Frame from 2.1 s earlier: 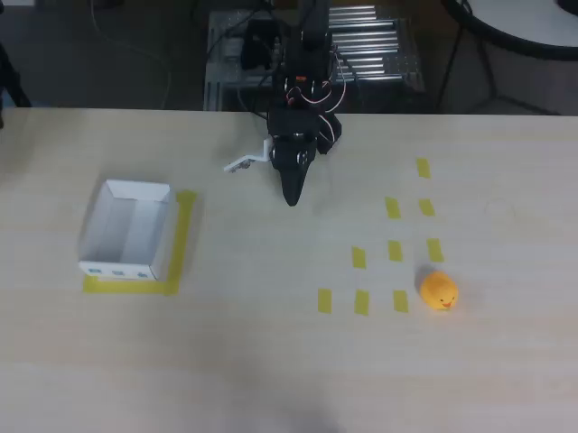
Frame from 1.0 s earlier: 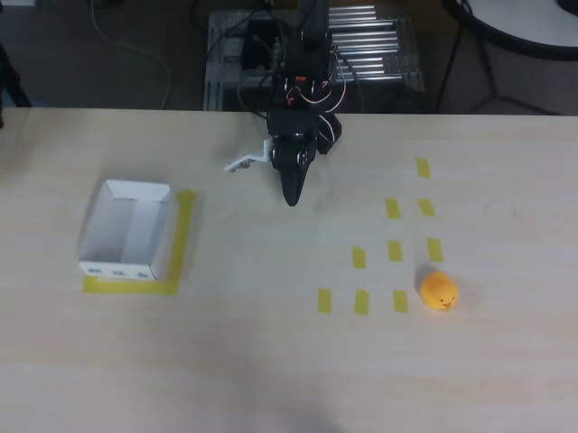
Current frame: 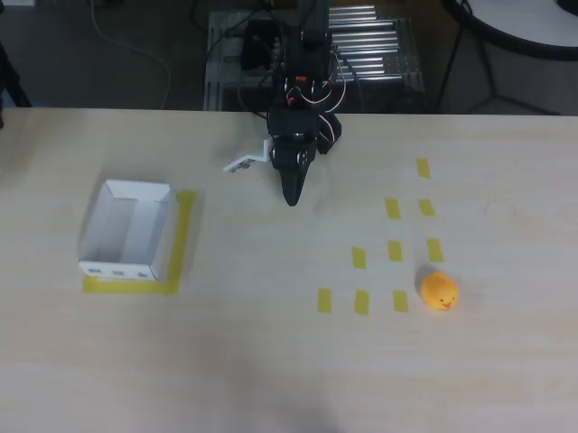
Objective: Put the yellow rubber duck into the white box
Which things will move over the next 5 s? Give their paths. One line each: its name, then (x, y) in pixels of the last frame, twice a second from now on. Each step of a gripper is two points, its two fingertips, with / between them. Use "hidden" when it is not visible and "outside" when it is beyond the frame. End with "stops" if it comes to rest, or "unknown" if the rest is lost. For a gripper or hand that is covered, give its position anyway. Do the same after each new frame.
yellow rubber duck: (439, 290) (439, 290) (439, 290) (439, 290) (439, 290) (439, 290) (439, 290) (439, 290) (389, 262) (306, 215) (223, 168)
gripper: (294, 206)/(293, 206) (298, 207)/(298, 207) (293, 205)/(293, 205) (313, 222)/(325, 233) (354, 236)/(400, 262) (387, 272)/(438, 306) (409, 275)/(460, 307) (417, 280)/(464, 309) (423, 285)/(437, 293) (425, 287)/(434, 293) (248, 187)/(247, 187)

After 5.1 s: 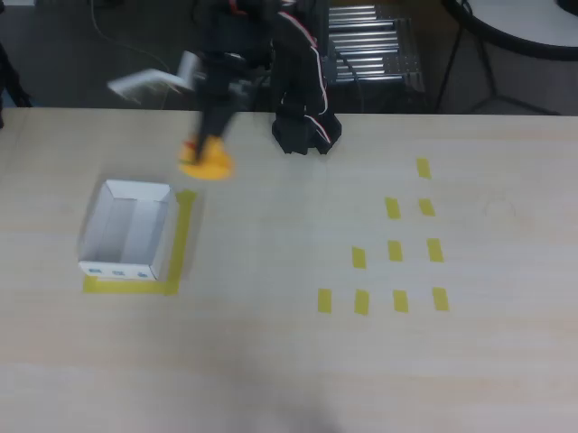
yellow rubber duck: (206, 159) (173, 181) (140, 204) (130, 216) (135, 221) stops
gripper: (207, 170)/(203, 170) (88, 185)/(79, 183) (110, 210)/(104, 212) (129, 210)/(124, 214) (134, 212)/(121, 223) (143, 215)/(122, 233) (161, 164)/(161, 163) (297, 187)/(297, 187) (302, 215)/(302, 215) (297, 215)/(297, 215) (297, 215)/(297, 215)

